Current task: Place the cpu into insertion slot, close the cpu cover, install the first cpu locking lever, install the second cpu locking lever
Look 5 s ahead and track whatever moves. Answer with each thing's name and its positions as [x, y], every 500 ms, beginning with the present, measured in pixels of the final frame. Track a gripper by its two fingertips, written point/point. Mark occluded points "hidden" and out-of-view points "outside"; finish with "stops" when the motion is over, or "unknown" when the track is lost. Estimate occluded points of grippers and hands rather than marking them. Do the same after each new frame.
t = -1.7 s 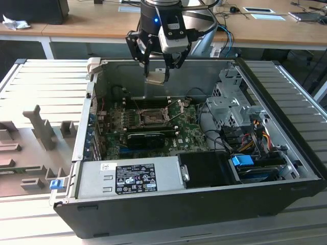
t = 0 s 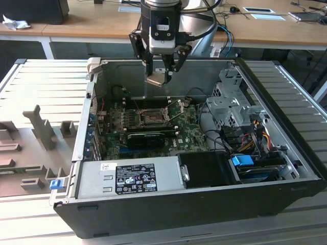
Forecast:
gripper: [166, 87]/[151, 81] [167, 87]/[151, 81] [167, 88]/[152, 81] [167, 88]/[153, 81] [167, 89]/[154, 81] [167, 90]/[155, 81] [167, 90]/[155, 81] [167, 90]/[156, 81] [167, 91]/[156, 81] stops

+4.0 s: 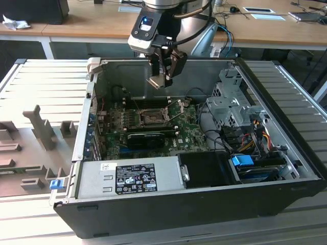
square silver CPU chip: [159, 81] [159, 82] [160, 82] [160, 82] [160, 83] [160, 84] [160, 86] [159, 88] stops
gripper: [167, 91]/[156, 81] [167, 92]/[157, 82] [166, 93]/[158, 82] [166, 93]/[159, 83] [166, 94]/[160, 83] [165, 95]/[160, 84] [165, 97]/[160, 86] [165, 98]/[160, 87] stops

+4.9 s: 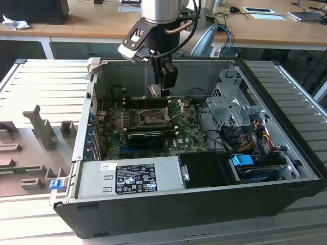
square silver CPU chip: [159, 90] [159, 90] [159, 91] [159, 92] [159, 92] [158, 93] [158, 94] [158, 96] [158, 97] stops
gripper: [165, 101]/[159, 90] [165, 101]/[159, 90] [165, 102]/[159, 91] [165, 103]/[159, 92] [165, 103]/[159, 92] [165, 104]/[159, 93] [164, 106]/[160, 94] [164, 107]/[160, 96] [164, 108]/[160, 97] stops

